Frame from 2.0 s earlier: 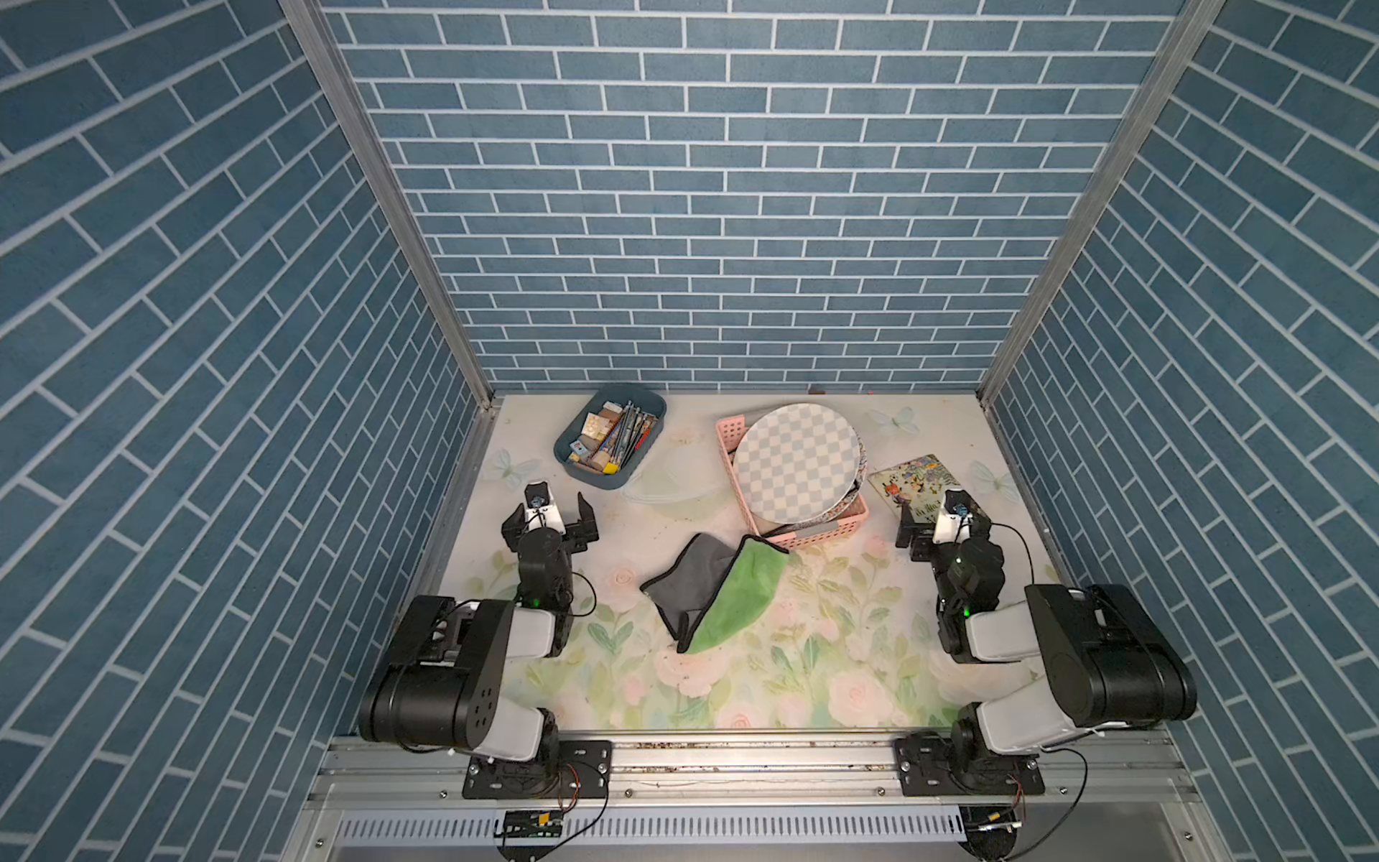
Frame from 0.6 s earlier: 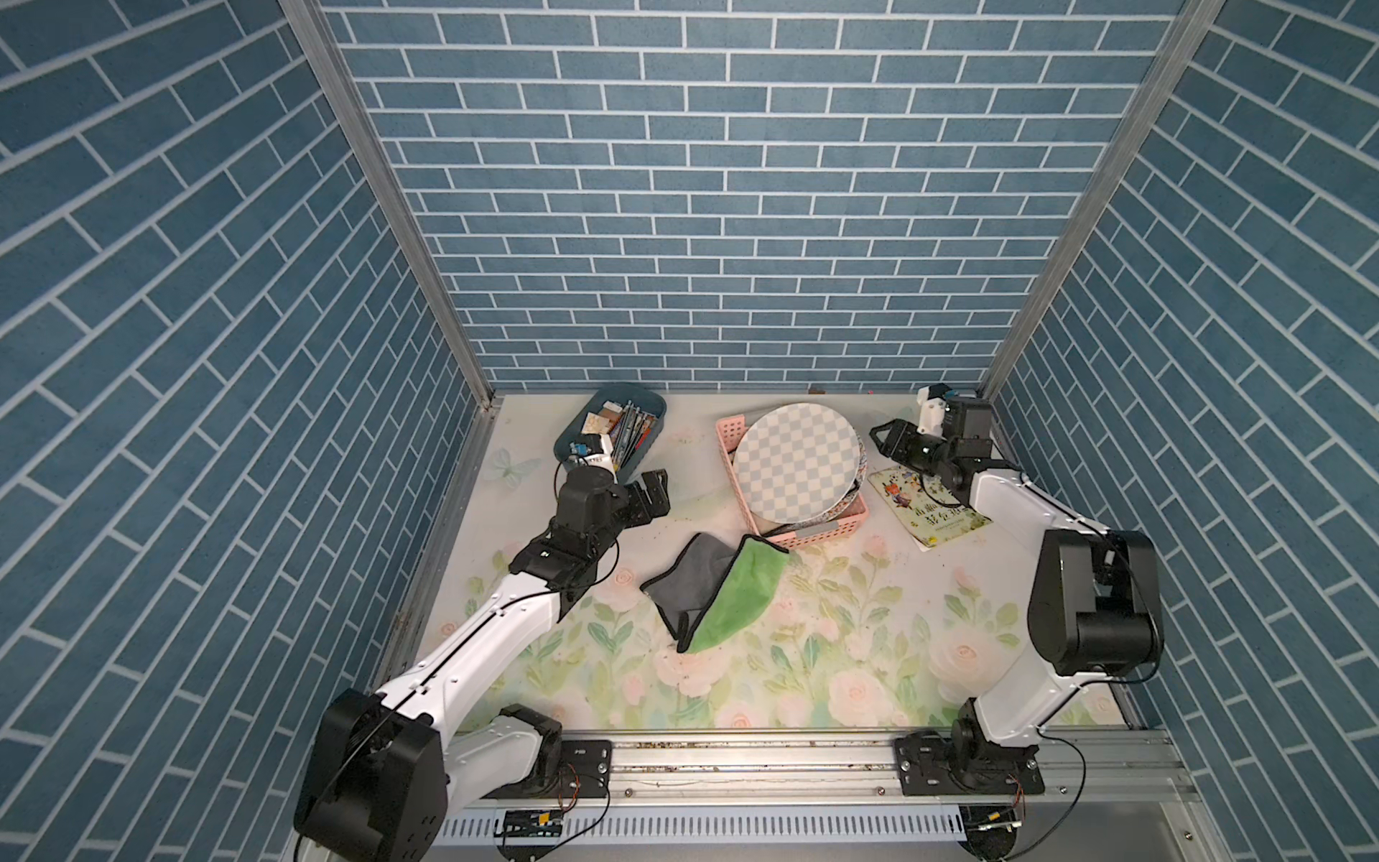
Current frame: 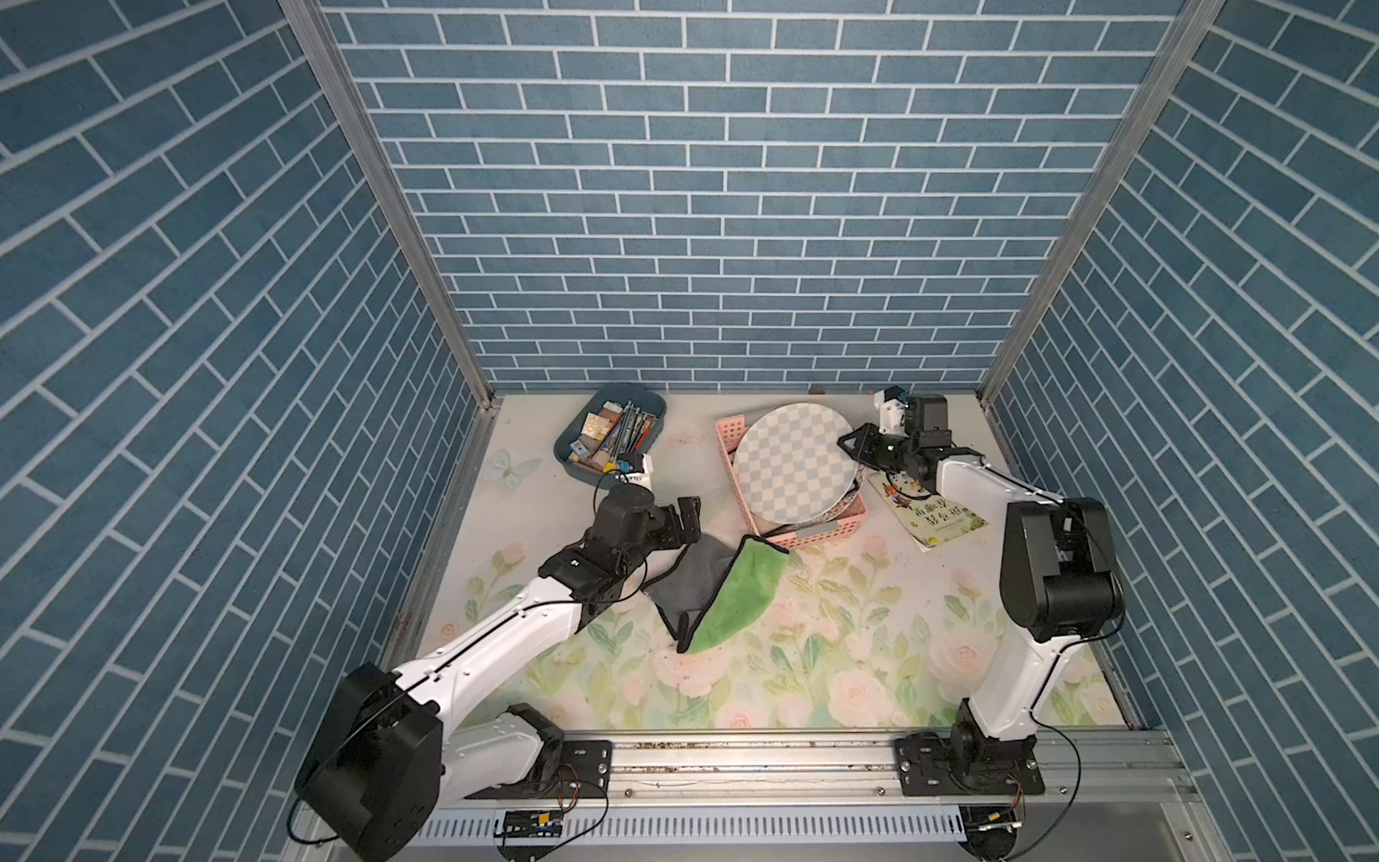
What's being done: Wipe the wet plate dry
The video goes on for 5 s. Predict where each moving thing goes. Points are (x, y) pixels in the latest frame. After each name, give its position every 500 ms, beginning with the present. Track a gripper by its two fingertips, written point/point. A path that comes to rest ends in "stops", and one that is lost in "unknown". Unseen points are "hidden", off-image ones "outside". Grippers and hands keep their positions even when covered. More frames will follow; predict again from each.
round checkered plate: (797, 463) (804, 437) (795, 446) (786, 455) (782, 440) (752, 453) (756, 450) (808, 371) (826, 346) (842, 329) (810, 314)
green and gray cloth: (715, 590) (717, 590) (740, 529) (763, 467) (771, 468) (780, 444) (743, 431) (776, 437) (734, 364) (697, 330) (736, 309)
robot's left gripper: (648, 507)/(699, 502) (677, 562)/(728, 569) (728, 566)/(756, 574) (740, 422)/(745, 422) (763, 442)/(769, 442) (786, 414)/(792, 415) (743, 401)/(749, 401) (773, 416)/(778, 417) (730, 322)/(732, 321) (681, 292)/(681, 291) (741, 271)/(740, 269)
robot's right gripper: (837, 441)/(843, 444) (850, 415)/(852, 416) (865, 412)/(867, 413) (844, 438)/(846, 439) (838, 427)/(840, 428) (810, 433)/(811, 433) (813, 431)/(815, 431) (870, 372)/(871, 373) (902, 360)/(902, 360) (943, 350)/(942, 350) (882, 345)/(880, 345)

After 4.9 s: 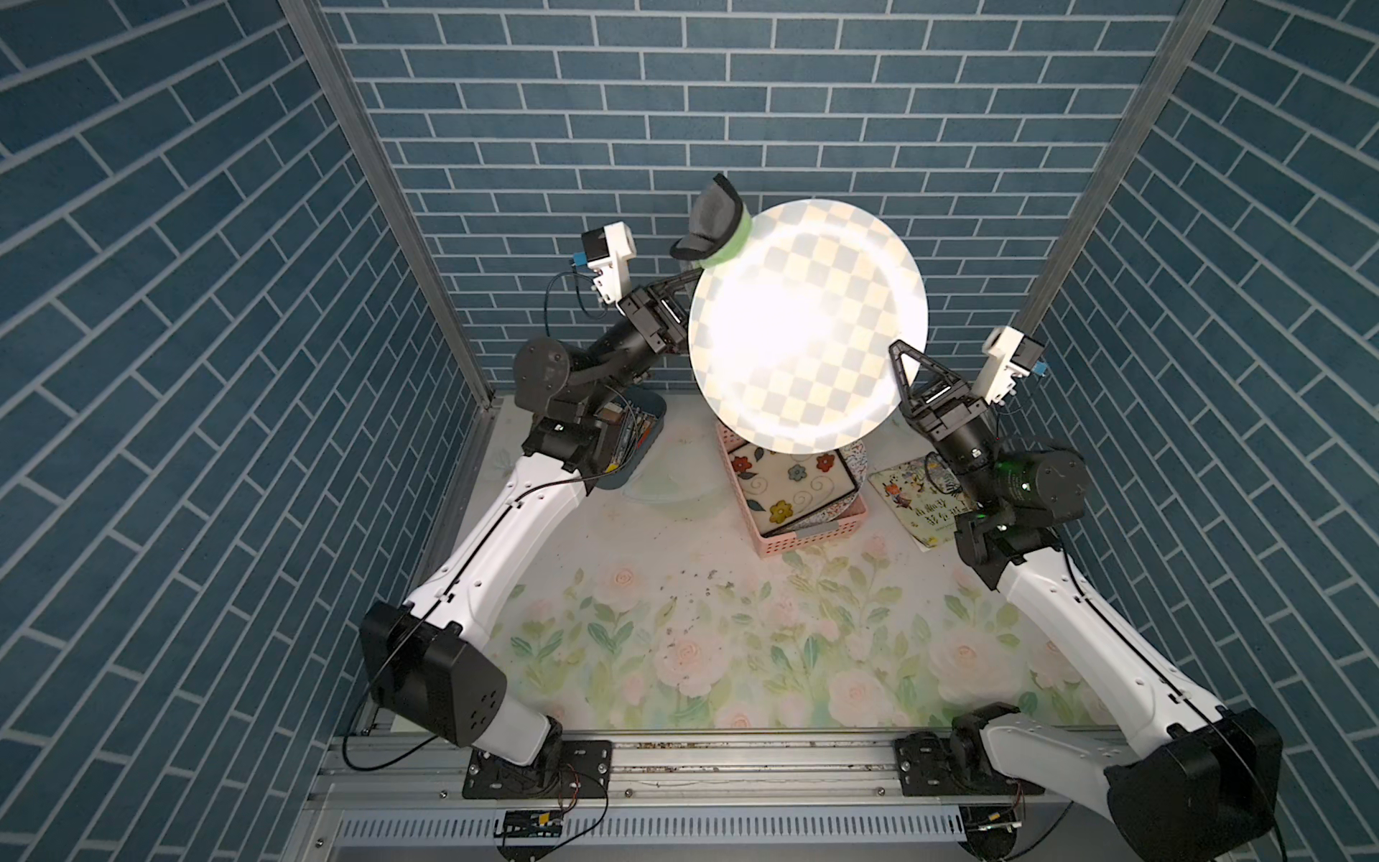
round checkered plate: (808, 328) (819, 261) (812, 257) (805, 253) (797, 263) (784, 326) (778, 359) (793, 348) (819, 339) (834, 330) (806, 317)
green and gray cloth: (720, 297) (799, 356) (796, 363) (792, 371) (779, 377) (731, 377) (737, 385) (769, 382) (719, 344) (693, 308) (758, 289)
robot's left gripper: (725, 270)/(724, 269) (799, 308)/(797, 308) (788, 256)/(784, 256) (777, 264)/(773, 263) (767, 364)/(766, 363) (706, 319)/(710, 317) (696, 308)/(702, 307) (749, 384)/(754, 384) (801, 364)/(807, 365) (695, 286)/(696, 284) (778, 284)/(777, 281)
robot's right gripper: (895, 344)/(894, 344) (926, 260)/(924, 259) (886, 312)/(884, 311) (905, 291)/(903, 290) (915, 248)/(914, 248) (863, 319)/(863, 320) (808, 377)/(809, 377) (870, 339)/(871, 340) (870, 327)/(870, 328) (930, 332)/(929, 332) (898, 297)/(896, 297)

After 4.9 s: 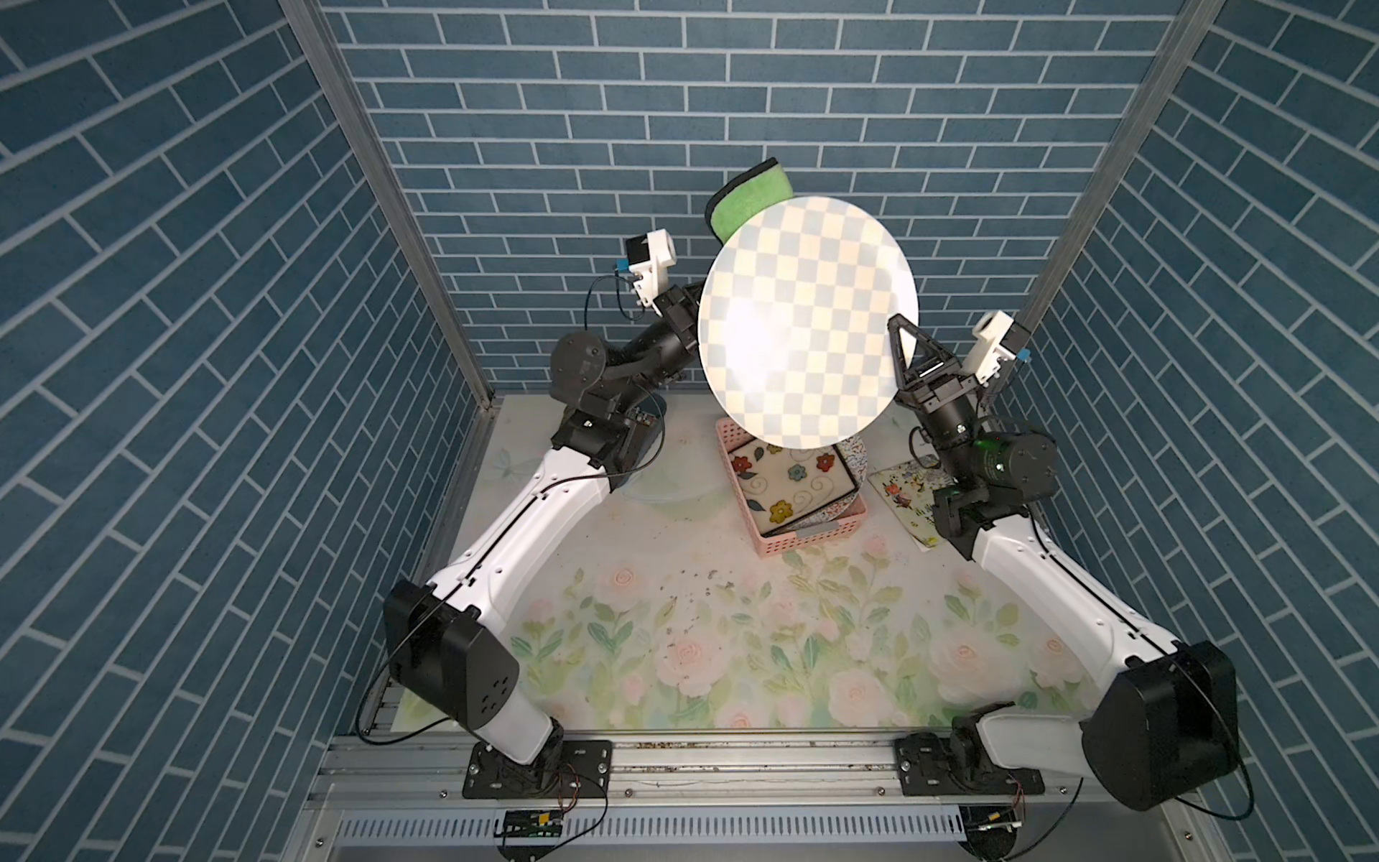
round checkered plate: (808, 323) (799, 290) (793, 303) (738, 428) (659, 549) (652, 572) stops
green and gray cloth: (752, 280) (780, 327) (725, 338) (620, 358) (626, 425) (627, 432) (636, 440) (642, 444) (649, 447) (667, 450) (685, 447)
robot's left gripper: (763, 279)/(762, 276) (772, 297)/(770, 295) (778, 338)/(776, 336) (604, 336)/(609, 334) (625, 393)/(630, 391) (628, 400)/(633, 399) (640, 404)/(645, 403) (649, 413)/(654, 412) (652, 415)/(657, 415) (668, 418)/(672, 418) (757, 443)/(761, 443)
robot's right gripper: (891, 319)/(890, 319) (896, 298)/(894, 298) (907, 265)/(905, 265) (782, 419)/(783, 420) (694, 513)/(697, 514) (680, 530)/(711, 529) (801, 400)/(820, 404) (826, 439)/(845, 442) (812, 454)/(830, 455) (812, 455)/(815, 455) (796, 431)/(799, 432)

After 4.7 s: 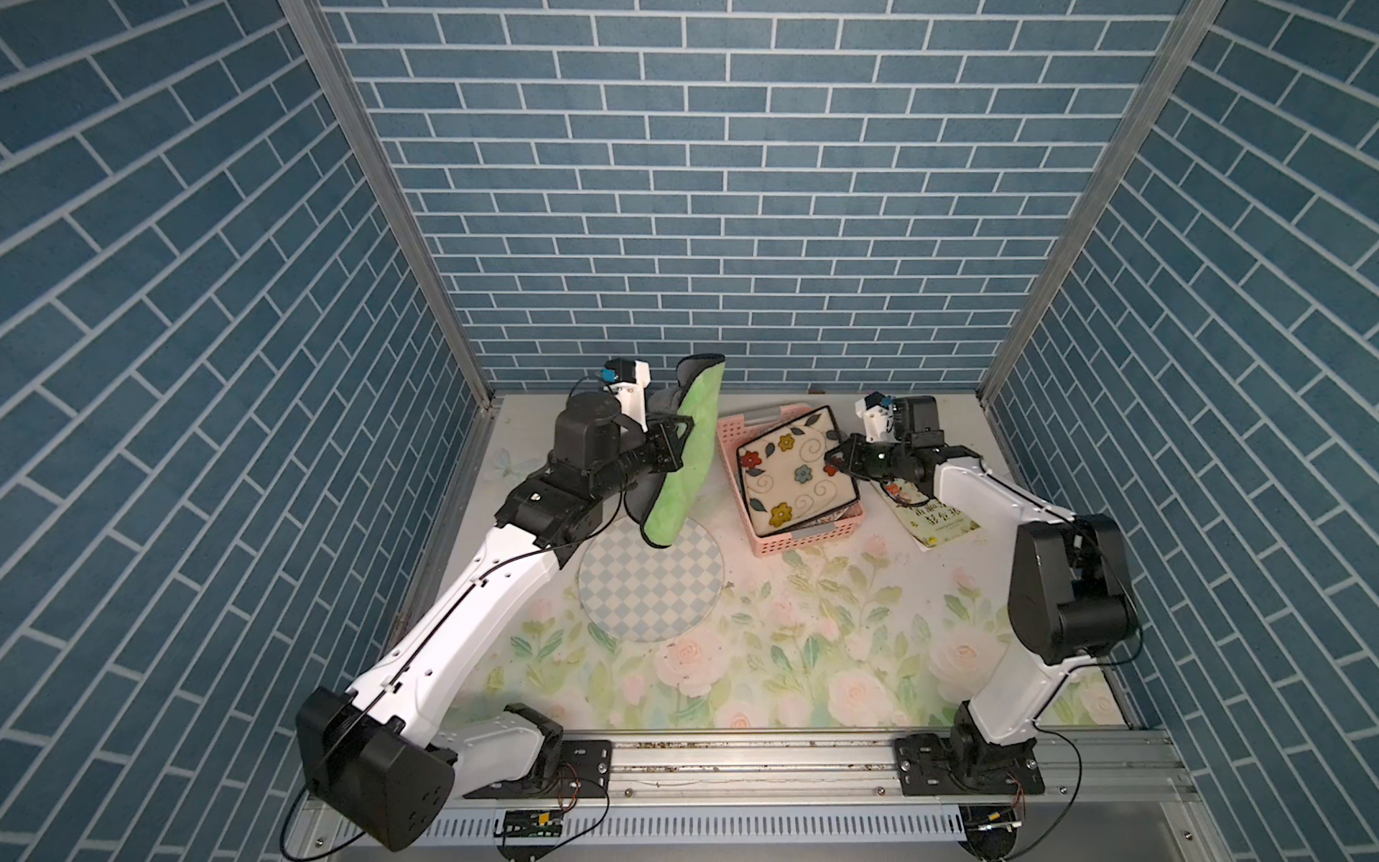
square floral plate: (795, 470) (781, 452) (766, 434) (752, 416) (739, 427) (728, 437) (788, 387) (832, 337) (826, 314) (821, 290) (820, 279)
green and gray cloth: (677, 450) (691, 445) (705, 440) (720, 435) (712, 419) (739, 412) (694, 387) (668, 359) (700, 335) (733, 311) (768, 302)
robot's left gripper: (688, 422)/(693, 422) (781, 449)/(786, 448) (775, 435)/(780, 434) (731, 409)/(735, 407) (725, 383)/(729, 381) (762, 379)/(767, 378) (735, 385)/(739, 384) (657, 319)/(659, 317) (721, 308)/(720, 306) (776, 316)/(774, 314) (777, 274)/(773, 273)
robot's right gripper: (823, 456)/(827, 457) (784, 426)/(786, 428) (805, 409)/(807, 411) (789, 410)/(791, 412) (777, 418)/(779, 419) (768, 423)/(769, 423) (776, 417)/(778, 417) (908, 334)/(908, 334) (825, 347)/(823, 347) (876, 271)/(873, 270) (847, 312)/(843, 310)

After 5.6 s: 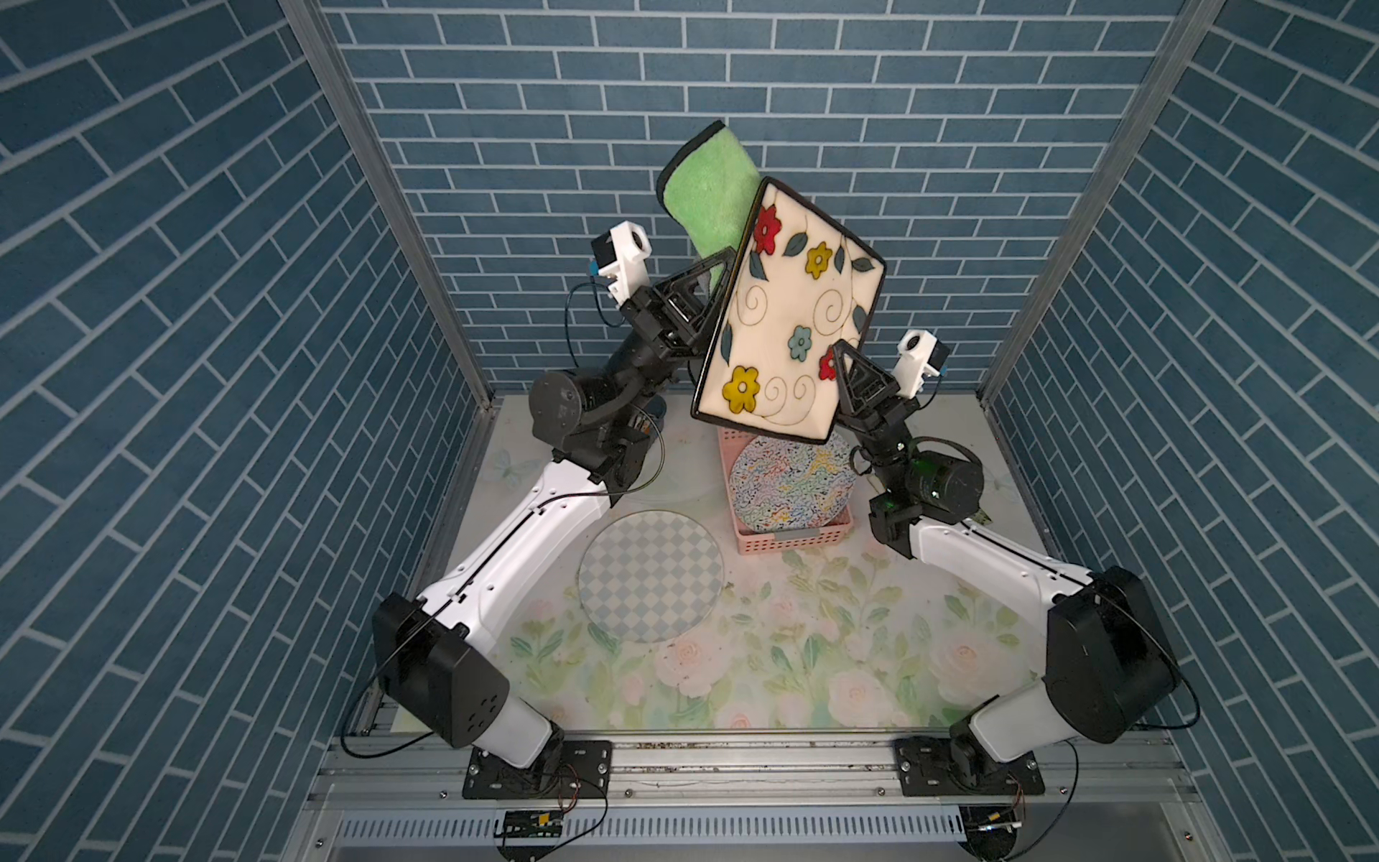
square floral plate: (789, 312) (832, 261) (753, 361) (738, 387) (740, 393) (741, 399) (740, 401) (749, 398) (786, 362) (799, 317) (791, 320)
green and gray cloth: (722, 259) (750, 431) (696, 413) (700, 409) (718, 408) (728, 406) (703, 400) (684, 397) (696, 385) (736, 364) (742, 377)
robot's left gripper: (743, 258)/(740, 257) (748, 388)/(748, 386) (681, 360)/(686, 358) (653, 356)/(658, 354) (707, 357)/(712, 356) (757, 388)/(762, 388) (782, 411)/(787, 411) (703, 360)/(707, 359) (645, 343)/(648, 341) (720, 313)/(720, 312) (770, 321)/(769, 320)
robot's right gripper: (834, 344)/(830, 343) (882, 294)/(880, 294) (788, 373)/(790, 375) (771, 403)/(773, 404) (768, 401)/(770, 402) (801, 381)/(803, 382) (807, 379)/(808, 381) (774, 403)/(776, 404) (891, 338)/(891, 339) (836, 347)/(834, 348) (887, 306)/(883, 305)

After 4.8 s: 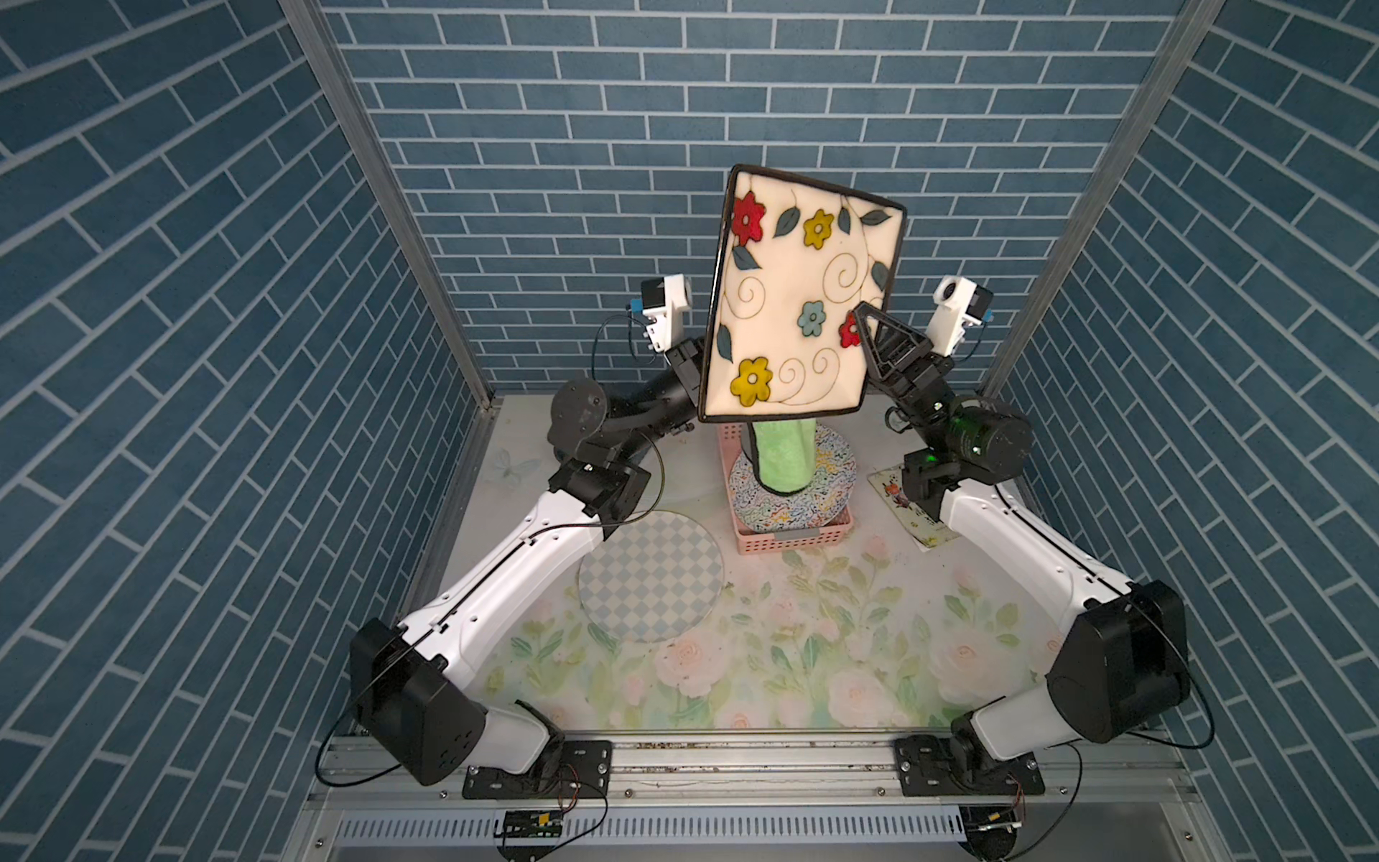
square floral plate: (802, 295) (776, 357) (750, 418) (722, 473) (682, 530) (651, 575) stops
round multicolored speckled plate: (791, 478) (791, 478) (791, 478) (791, 477) (793, 474) (795, 472) (795, 472) (795, 471) (793, 463) (784, 418) (774, 399)
green and gray cloth: (776, 377) (690, 377) (605, 377) (564, 384) (593, 405) (619, 424) (632, 434) (641, 440) (644, 442) (711, 455) (750, 457)
robot's left gripper: (779, 333)/(778, 331) (764, 290)/(762, 289) (642, 337)/(646, 335) (580, 375)/(585, 373) (611, 389)/(616, 389) (624, 393)/(630, 393) (642, 397)/(648, 397) (655, 409)/(660, 409) (658, 411)/(663, 410) (724, 425)/(729, 425) (760, 440)/(765, 440)
robot's right gripper: (860, 305)/(857, 304) (845, 328)/(841, 327) (871, 341)/(870, 342) (723, 491)/(725, 491) (680, 536)/(683, 537) (676, 537)/(706, 536) (759, 417)/(787, 421) (836, 450)/(859, 458) (839, 439)/(841, 440) (841, 402)/(843, 403) (829, 393)/(830, 394)

